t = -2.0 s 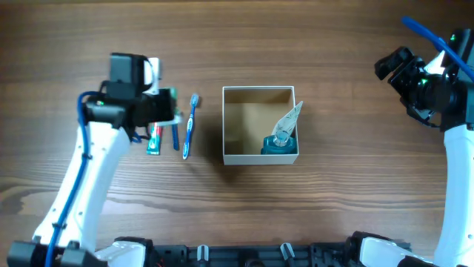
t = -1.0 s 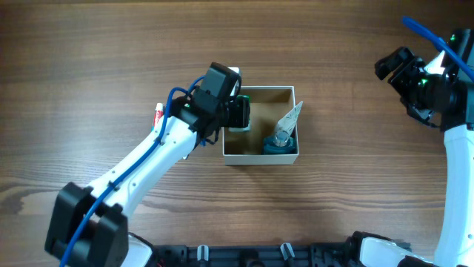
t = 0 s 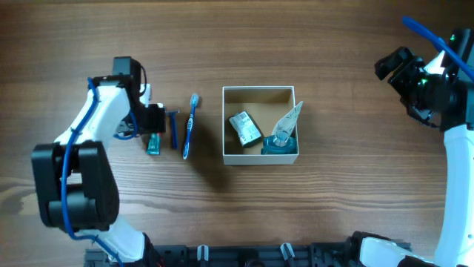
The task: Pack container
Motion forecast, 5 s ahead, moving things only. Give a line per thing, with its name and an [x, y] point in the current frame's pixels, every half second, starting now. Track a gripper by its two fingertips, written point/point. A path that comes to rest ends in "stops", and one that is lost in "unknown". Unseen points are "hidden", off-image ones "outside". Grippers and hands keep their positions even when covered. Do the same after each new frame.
red and green toothpaste tube: [156, 129] [156, 129] [167, 117] [212, 107] [252, 119] [257, 111] [259, 108] stops
blue disposable razor: [174, 129] [174, 129] [174, 129] [174, 129] [174, 129] [174, 129] [190, 126] [216, 120] [240, 115] [250, 116] [250, 116]
robot's left gripper: [134, 131]/[161, 130] [149, 128]/[161, 128] [150, 132]/[153, 132] [226, 102]/[229, 102] [218, 104]/[243, 105] [155, 122]/[179, 117] [166, 123]/[178, 121] [171, 115]/[172, 115] [236, 104]/[253, 106] [169, 88]/[198, 88] [180, 120]/[195, 122]

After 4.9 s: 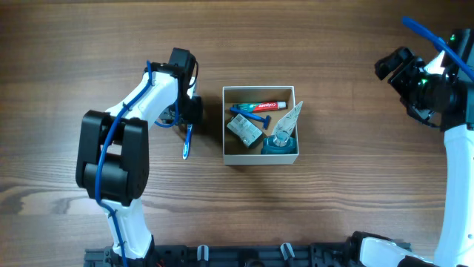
blue and white toothbrush: [190, 127] [184, 133] [220, 104] [239, 121] [247, 126] stops
robot's left gripper: [178, 120]/[197, 122] [184, 127]/[185, 127] [216, 86]/[217, 86] [241, 100]/[250, 101] [186, 78]/[232, 78] [103, 103]/[160, 95] [102, 125]/[144, 115] [136, 160]/[170, 156] stops
robot's right gripper: [379, 64]/[406, 95] [379, 64]/[406, 95] [379, 64]/[406, 95] [379, 64]/[406, 95] [379, 64]/[406, 95] [379, 64]/[406, 95] [379, 64]/[406, 95] [379, 64]/[406, 95] [379, 64]/[406, 95] [379, 64]/[406, 95] [382, 64]/[431, 67]

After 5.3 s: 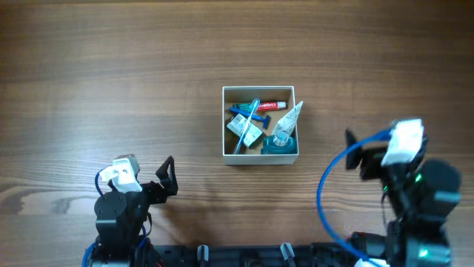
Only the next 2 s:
robot's right gripper: [350, 130]/[394, 123] [331, 159]/[370, 151] stops

